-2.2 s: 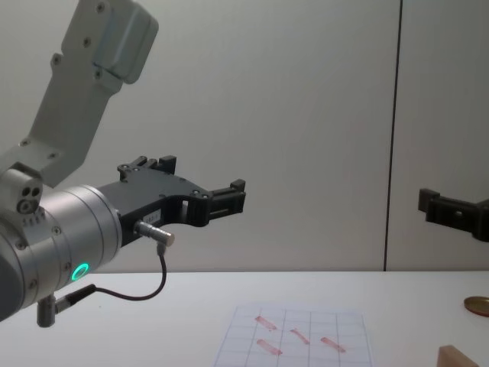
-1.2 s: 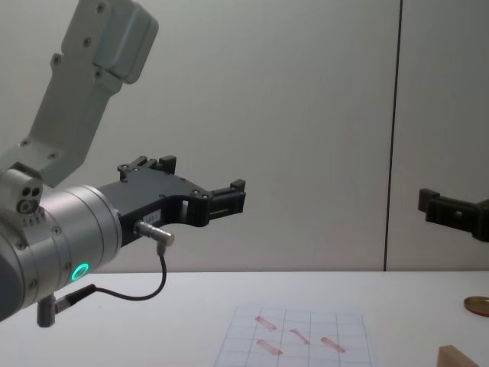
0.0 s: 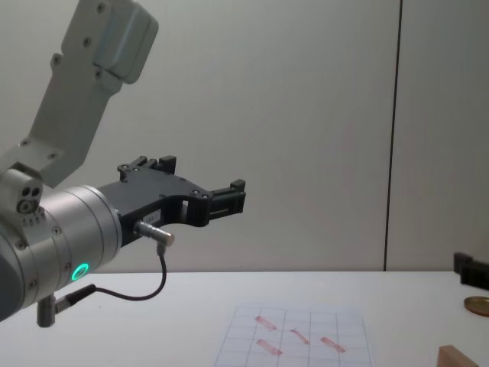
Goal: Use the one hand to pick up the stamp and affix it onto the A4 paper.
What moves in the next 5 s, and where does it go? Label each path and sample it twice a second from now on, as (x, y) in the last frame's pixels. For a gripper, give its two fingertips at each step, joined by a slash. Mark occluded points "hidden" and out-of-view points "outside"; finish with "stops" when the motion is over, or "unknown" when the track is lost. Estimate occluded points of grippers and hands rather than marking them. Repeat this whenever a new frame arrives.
wooden stamp: (457, 365) (457, 365) (457, 365) (457, 365) (457, 365) (457, 365) (458, 364) (460, 364) (459, 354) (444, 311) (406, 297)
robot's right gripper: (455, 265)/outside (457, 291)/outside (448, 314)/outside (436, 332)/outside (432, 350)/outside (435, 357)/(471, 347) (447, 360)/(460, 356) (450, 362)/(464, 358) (451, 350)/(464, 347) (435, 295)/(449, 291) (397, 283)/(410, 279)

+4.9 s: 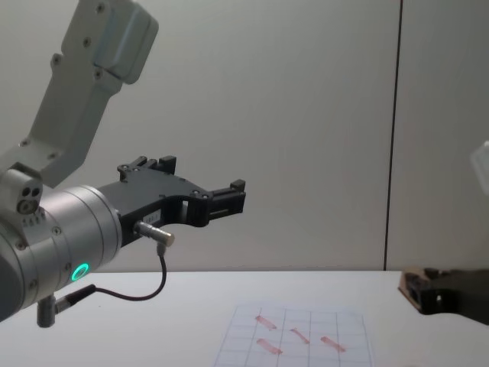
wooden stamp: (416, 293) (370, 313) (328, 332) (316, 340) (311, 348) (308, 359) (307, 362) (311, 364) (316, 365) (314, 347) (313, 329)
robot's right gripper: (406, 280)/(419, 277) (360, 306)/(372, 302) (319, 324)/(331, 319) (308, 335)/(319, 328) (302, 341)/(313, 334) (299, 357)/(310, 350) (300, 363)/(311, 356) (304, 365)/(315, 359) outside outside (307, 339)/(319, 333)

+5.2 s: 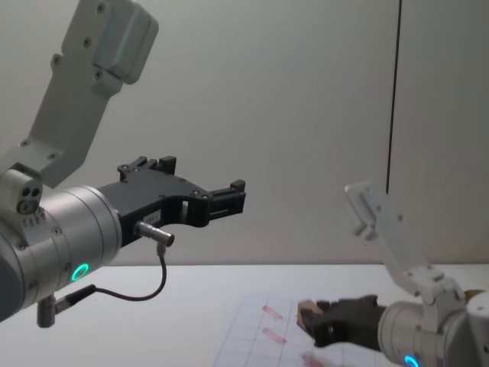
wooden stamp: (313, 321) (326, 291) (377, 296) (420, 322) (463, 348) (474, 351) (474, 359) (462, 365) stops
robot's right gripper: (303, 313)/(315, 308) (320, 282)/(332, 277) (369, 291)/(381, 286) (421, 317)/(433, 312) (455, 343)/(468, 338) (466, 345)/(479, 340) (465, 353)/(478, 349) (453, 364)/(466, 359) (435, 359)/(469, 348) (428, 346)/(485, 326) (423, 304)/(481, 286)

